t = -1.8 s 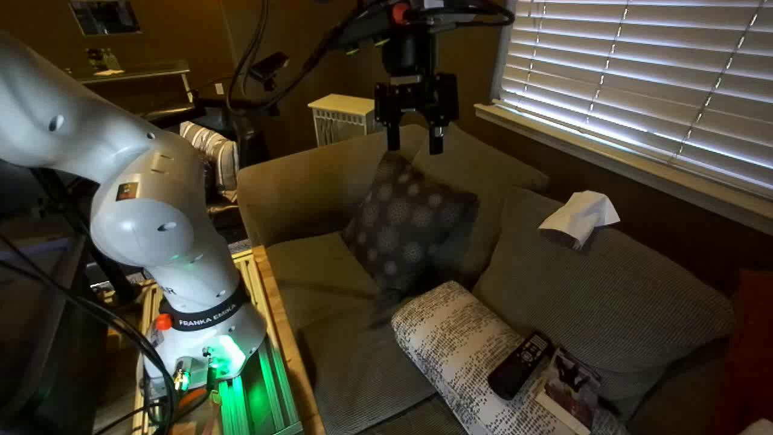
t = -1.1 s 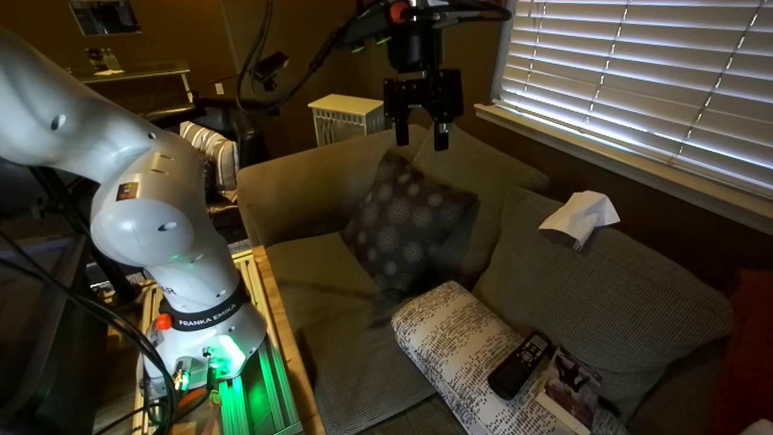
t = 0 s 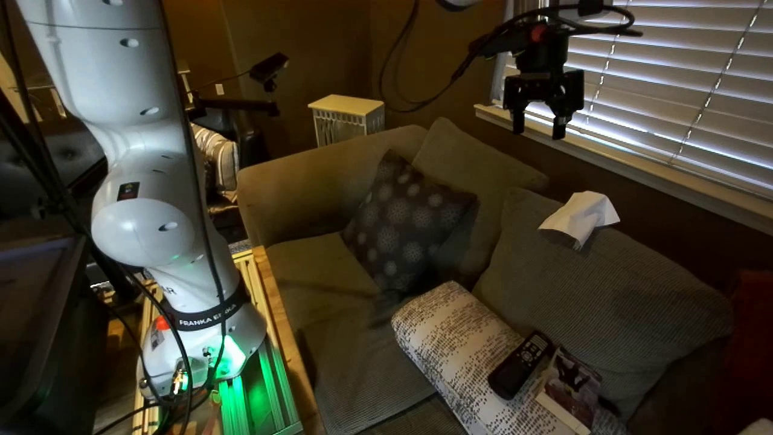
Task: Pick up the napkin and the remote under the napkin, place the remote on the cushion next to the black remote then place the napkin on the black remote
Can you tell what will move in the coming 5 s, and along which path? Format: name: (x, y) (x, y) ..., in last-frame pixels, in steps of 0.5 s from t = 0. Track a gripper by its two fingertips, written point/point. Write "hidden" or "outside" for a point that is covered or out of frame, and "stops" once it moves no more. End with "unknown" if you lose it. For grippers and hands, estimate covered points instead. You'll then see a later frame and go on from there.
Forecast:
gripper: (560, 137)/(523, 133) (572, 149)/(537, 138) (573, 152)/(537, 141) (584, 169)/(547, 158) (593, 179)/(554, 169) (597, 185)/(558, 176) (598, 194)/(562, 182) (597, 205)/(563, 191) (596, 207)/(563, 193) (591, 217)/(559, 203) (586, 217)/(555, 204)

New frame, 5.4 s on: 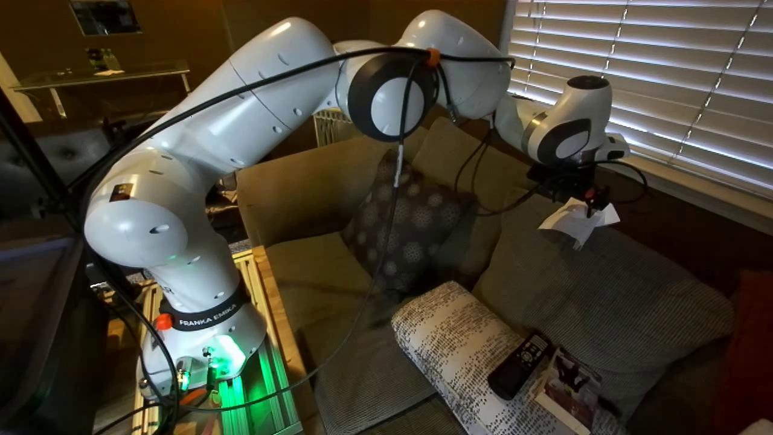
gripper: (589, 216)/(558, 202) (592, 218)/(562, 205) (585, 221)/(570, 215) (577, 218)/(576, 218) (576, 218)/(576, 218) (583, 222)/(568, 215) (592, 224)/(561, 211) (593, 225)/(560, 212) (597, 211)/(564, 199) (600, 199)/(566, 190) (604, 201)/(570, 191)

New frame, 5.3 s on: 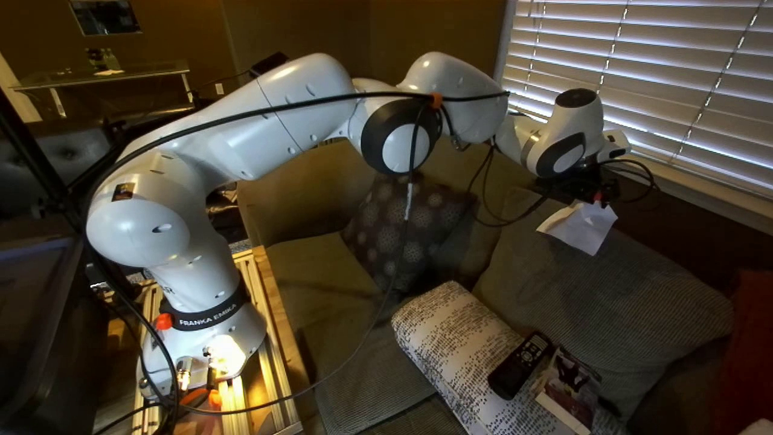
gripper: (604, 205)/(571, 196) (606, 211)/(573, 201) (600, 215)/(575, 207) (592, 213)/(584, 211) (590, 212)/(589, 212) (590, 213)/(589, 212) (594, 214)/(593, 213) (597, 216)/(591, 214) (611, 217)/(587, 209) (618, 215)/(585, 205) (608, 219)/(577, 207)

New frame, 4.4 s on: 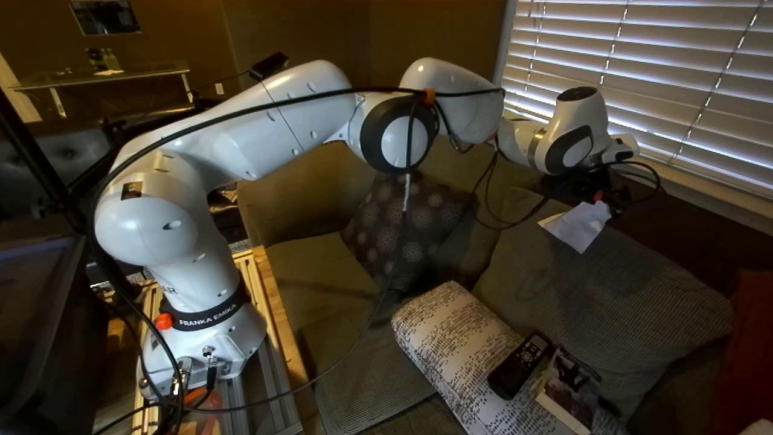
gripper: (617, 216)/(584, 205) (611, 218)/(579, 206) (596, 226)/(565, 213) (585, 229)/(555, 215) (590, 229)/(558, 215) (588, 231)/(556, 217) (586, 229)/(559, 218) (581, 229)/(568, 224) (575, 224)/(574, 223) (575, 224)/(574, 223) (594, 223)/(577, 216)

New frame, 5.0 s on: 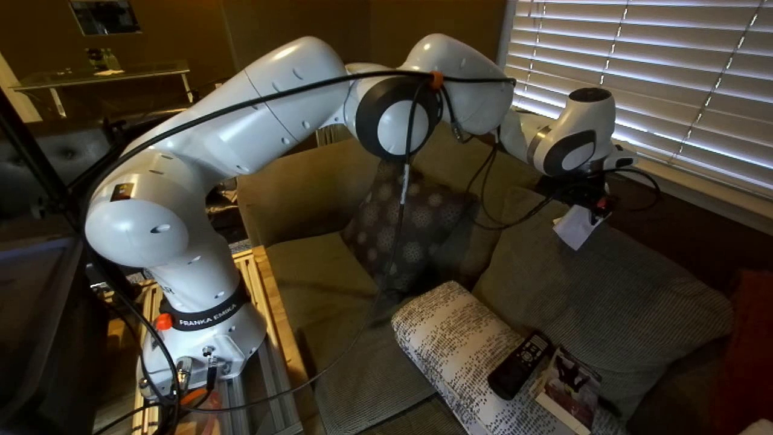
white paper napkin: (579, 224) (575, 226) (570, 227) (567, 226) (561, 227) (546, 231) (523, 239) (502, 251) (492, 264) (480, 282) (466, 300)
gripper: (594, 223)/(577, 216) (602, 233)/(569, 220) (589, 233)/(562, 221) (581, 230)/(564, 223) (575, 233)/(558, 224) (558, 237)/(543, 227) (532, 247)/(520, 236) (499, 260)/(490, 247) (500, 263)/(491, 250) (489, 303)/(476, 292) (473, 312)/(459, 303)

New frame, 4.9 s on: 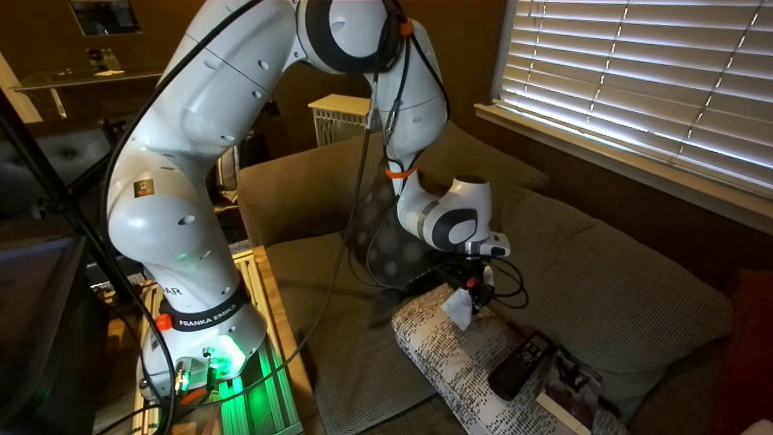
white paper napkin: (466, 300) (464, 305) (468, 305) (473, 305) (477, 304) (479, 301) (498, 294) (534, 302) (541, 317) (541, 332) (541, 341)
gripper: (475, 312)/(460, 303) (472, 316)/(458, 307) (479, 319)/(458, 306) (483, 316)/(458, 301) (483, 309)/(466, 300) (477, 300)/(474, 298) (492, 292)/(492, 292) (533, 300)/(532, 300) (539, 314)/(539, 314) (536, 333)/(536, 333) (541, 347)/(540, 347)

